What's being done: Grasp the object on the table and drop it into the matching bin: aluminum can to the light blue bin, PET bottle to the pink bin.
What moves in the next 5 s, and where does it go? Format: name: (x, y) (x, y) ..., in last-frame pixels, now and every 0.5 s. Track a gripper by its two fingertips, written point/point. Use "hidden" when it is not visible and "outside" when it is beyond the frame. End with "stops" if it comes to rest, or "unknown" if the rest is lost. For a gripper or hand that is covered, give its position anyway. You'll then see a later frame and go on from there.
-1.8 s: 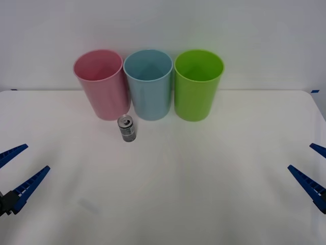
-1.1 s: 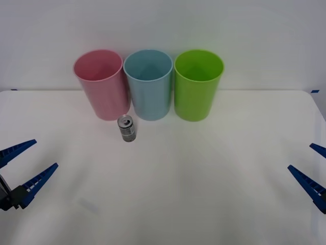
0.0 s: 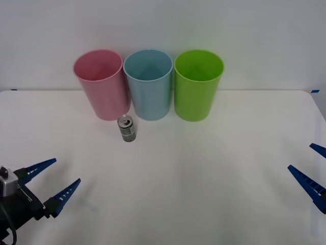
robot's left gripper: (80, 180)/(57, 162) (95, 170)/(73, 157) (110, 160)/(86, 147) (118, 152)/(96, 140) (125, 144)/(102, 133) (131, 139)/(110, 129) (140, 135)/(118, 125) (141, 131)/(119, 121) (140, 130)/(121, 122) (131, 126)/(129, 125) (127, 127)/(126, 126)

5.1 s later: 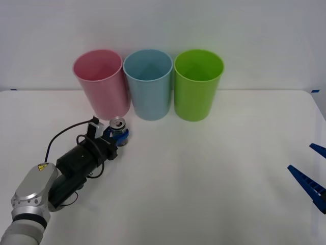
aluminum can: (119, 132) (100, 132) (91, 113) (93, 76) (104, 56) (118, 40) (134, 33) (140, 32) hidden hidden hidden
robot's left gripper: (125, 128)/(123, 127) (107, 128)/(105, 127) (98, 108)/(96, 107) (100, 68)/(97, 68) (109, 48)/(107, 48) (124, 34)/(122, 33) (140, 29)/(138, 28) (147, 28)/(145, 27) (151, 30)/(140, 25) (160, 34)/(132, 23) (155, 40)/(128, 30)

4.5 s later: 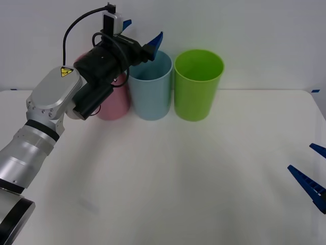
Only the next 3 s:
robot's left gripper: (160, 34)/(132, 23) (156, 39)/(128, 29) (135, 53)/(108, 44) (104, 80)/(77, 70) (71, 115)/(44, 102) (46, 144)/(20, 124) (21, 164)/outside

